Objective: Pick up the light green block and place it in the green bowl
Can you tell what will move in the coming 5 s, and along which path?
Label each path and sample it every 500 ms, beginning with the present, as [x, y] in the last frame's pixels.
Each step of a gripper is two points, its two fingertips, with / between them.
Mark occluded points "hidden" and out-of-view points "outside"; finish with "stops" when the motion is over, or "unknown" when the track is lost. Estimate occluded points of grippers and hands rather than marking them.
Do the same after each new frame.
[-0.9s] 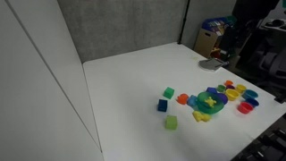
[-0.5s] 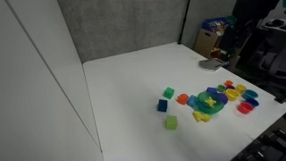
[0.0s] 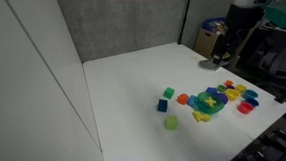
light green block: [171, 123] [171, 123] [171, 123] [171, 123] [171, 123] [171, 123] [171, 123] [171, 123] [171, 122] [172, 110] [181, 95]
gripper: [231, 54]/[217, 63] [215, 69]/[204, 74] [209, 85]/[203, 92] [206, 95]/[203, 105] [204, 97]/[202, 107] [194, 106]/[193, 117] [182, 110]/[183, 124] [175, 114]/[177, 128] [169, 116]/[170, 127] [170, 109]/[169, 117] [178, 90]/[177, 97]

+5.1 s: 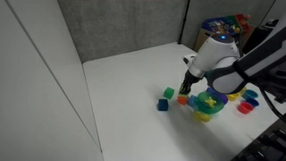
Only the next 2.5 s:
light green block: [184, 91] [203, 89] [204, 97] stops
gripper: [183, 87]/[182, 93] [204, 83]/[201, 90] [215, 85]/[211, 95] [221, 85]/[215, 94] [238, 74]/[230, 81] [269, 54]/[255, 60]

